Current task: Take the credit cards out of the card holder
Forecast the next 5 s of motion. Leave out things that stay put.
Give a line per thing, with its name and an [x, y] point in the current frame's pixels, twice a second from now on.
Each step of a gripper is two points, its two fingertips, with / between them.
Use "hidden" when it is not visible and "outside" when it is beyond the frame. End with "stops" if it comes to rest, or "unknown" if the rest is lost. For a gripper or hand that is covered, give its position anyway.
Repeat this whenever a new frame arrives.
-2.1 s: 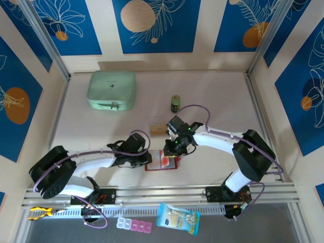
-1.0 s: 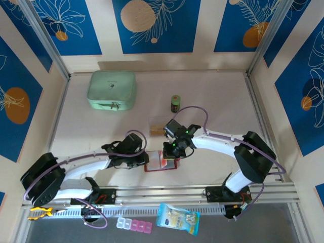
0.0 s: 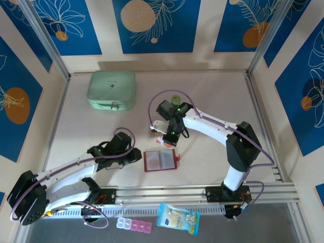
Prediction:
white and red credit card: [165, 143] [164, 120] [159, 115] [159, 120] stops
robot's left gripper: [136, 157]/[140, 156] [135, 157]/[138, 155] [133, 158]/[137, 156] [132, 158]/[136, 156] [130, 158]/[134, 156] [130, 158]/[134, 156] [130, 159]/[135, 157] [130, 158]/[135, 156] [133, 158]/[138, 156] [139, 157]/[142, 155] [144, 156]/[146, 155]
robot's right gripper: [169, 142]/[169, 142] [167, 120]/[167, 120] [164, 114]/[164, 114] [163, 119]/[163, 119] [163, 122]/[163, 121] [163, 113]/[164, 111] [162, 117]/[163, 113] [162, 113]/[162, 109] [159, 118]/[161, 115] [161, 144]/[164, 142] [161, 151]/[164, 151]

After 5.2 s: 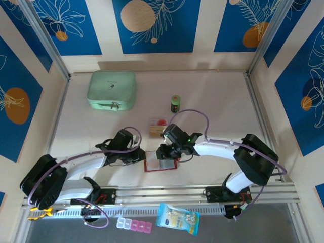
robot's left gripper: [144, 158]/[145, 158] [145, 161]/[146, 161] [144, 163]/[145, 163] [142, 164]/[142, 164] [143, 159]/[145, 158] [149, 159]/[152, 158] [153, 159]/[156, 158] [150, 159]/[154, 157] [155, 159]/[157, 158] [156, 160]/[159, 159] [159, 158]/[161, 158]
robot's right gripper: [158, 157]/[161, 156] [153, 159]/[158, 159] [152, 159]/[156, 159] [153, 160]/[158, 160] [156, 160]/[161, 160] [159, 160]/[162, 161] [159, 160]/[163, 161] [160, 160]/[163, 161] [160, 160]/[163, 161] [162, 160]/[166, 161] [175, 150]/[180, 151]

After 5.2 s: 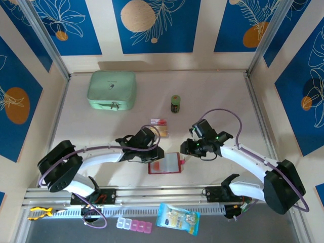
red card holder: [165, 163] [163, 163] [160, 164] [156, 162] [154, 161] [155, 160] [156, 160] [159, 158] stops
white and red credit card: [157, 164] [157, 164] [154, 164] [149, 163] [148, 161] [149, 160] [150, 160] [153, 158] stops
robot's left gripper: [161, 158]/[164, 157] [166, 158]/[169, 157] [167, 158]/[170, 157] [163, 158]/[166, 157] [163, 159]/[167, 158] [165, 160]/[169, 159] [166, 160]/[170, 159] [156, 151]/[161, 150] [143, 155]/[148, 153] [144, 158]/[149, 156] [146, 154]/[151, 153]
robot's right gripper: [182, 151]/[187, 152] [182, 158]/[188, 160] [182, 161]/[182, 162] [176, 160]/[176, 161] [176, 160]/[177, 160] [177, 158]/[178, 158] [178, 158]/[178, 158] [182, 156]/[182, 156] [183, 157]/[186, 158] [185, 150]/[191, 152] [176, 152]/[182, 153]

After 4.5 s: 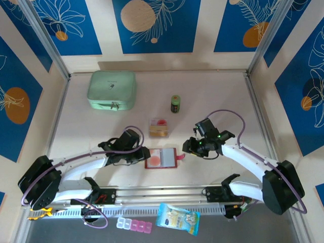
robot's right gripper: [185, 150]/[191, 152] [175, 152]/[181, 153] [162, 155]/[166, 155] [157, 158]/[160, 158] [157, 156]/[160, 156] stops

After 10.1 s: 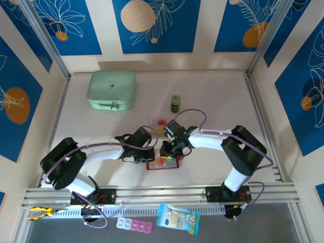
white and red credit card: [160, 159] [159, 160] [159, 161] [159, 161] [159, 161] [159, 161] [161, 161] [166, 154] [169, 142] [168, 131] [164, 126]
robot's left gripper: [153, 160]/[153, 160] [153, 160]/[153, 160] [153, 160]/[153, 160] [153, 160]/[153, 160] [153, 160]/[153, 160] [153, 160]/[153, 160] [152, 160]/[152, 160] [149, 160]/[150, 160] [145, 153]/[146, 153] [137, 154]/[138, 154] [132, 154]/[134, 153]
robot's right gripper: [162, 156]/[165, 156] [163, 157]/[165, 158] [163, 159]/[165, 160] [165, 161]/[165, 161] [166, 161]/[168, 161] [163, 160]/[164, 160] [165, 159]/[166, 159] [171, 156]/[171, 156] [172, 139]/[172, 139] [168, 126]/[168, 126] [164, 116]/[164, 116]

